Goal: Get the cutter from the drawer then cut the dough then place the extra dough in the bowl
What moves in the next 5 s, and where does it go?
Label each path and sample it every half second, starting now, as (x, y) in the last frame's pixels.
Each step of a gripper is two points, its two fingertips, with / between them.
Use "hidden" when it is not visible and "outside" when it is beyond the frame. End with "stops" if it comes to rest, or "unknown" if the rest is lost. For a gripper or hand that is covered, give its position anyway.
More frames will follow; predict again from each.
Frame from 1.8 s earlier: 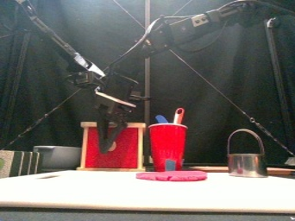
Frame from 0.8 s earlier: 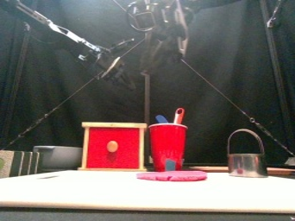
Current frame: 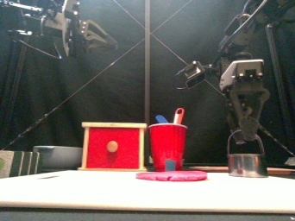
metal round cutter with handle: (247, 157) (241, 150) (195, 145) (170, 143) (170, 147) (167, 151) stops
robot's left gripper: (105, 46)/(106, 38) (98, 56)/(99, 48) (89, 77)/(90, 71) (85, 83)/(87, 78) (84, 85)/(86, 79) (83, 86)/(85, 80) (85, 81)/(86, 75) (102, 43)/(97, 27) (130, 73)/(129, 57) (136, 114)/(134, 104) (141, 119)/(140, 111)
robot's right gripper: (245, 130)/(237, 134) (228, 113)/(225, 117) (176, 106)/(176, 110) (168, 112)/(168, 117) (168, 114)/(169, 117) (162, 114)/(164, 119) (150, 86)/(154, 99) (158, 43)/(156, 66) (183, 80)/(175, 99) (197, 98)/(189, 114) (186, 101)/(179, 117)

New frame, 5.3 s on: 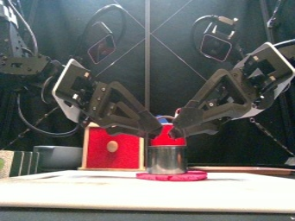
metal round cutter with handle: (167, 150) (167, 150) (165, 150) (165, 144) (165, 141) (171, 149) (171, 151) (171, 152) stops
robot's left gripper: (141, 120)/(139, 112) (139, 124)/(136, 118) (137, 130)/(133, 127) (139, 121)/(136, 118) (142, 121)/(140, 119) (144, 133)/(141, 133) (139, 144)/(134, 144) (138, 147)/(133, 148) (137, 153)/(130, 155) (135, 159)/(127, 161) (134, 161)/(126, 163)
robot's right gripper: (182, 111)/(177, 125) (179, 116)/(175, 128) (180, 125)/(177, 132) (179, 121)/(177, 126) (181, 122)/(179, 127) (186, 130)/(184, 134) (200, 142)/(196, 146) (209, 148)/(206, 152) (213, 155)/(209, 158) (219, 161)/(214, 164) (221, 164)/(216, 167)

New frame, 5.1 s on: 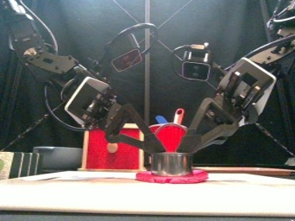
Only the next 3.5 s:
robot's left gripper: (133, 161)/(125, 164) (134, 162)/(126, 164) (136, 160)/(128, 162) (143, 152)/(134, 153) (149, 132)/(143, 129) (151, 107)/(145, 101) (128, 122)/(122, 120) (132, 148)/(129, 150)
robot's right gripper: (221, 164)/(216, 167) (220, 163)/(216, 166) (222, 163)/(217, 166) (216, 159)/(209, 166) (211, 132)/(200, 146) (200, 121)/(190, 136) (191, 106)/(182, 125) (180, 101)/(175, 121)

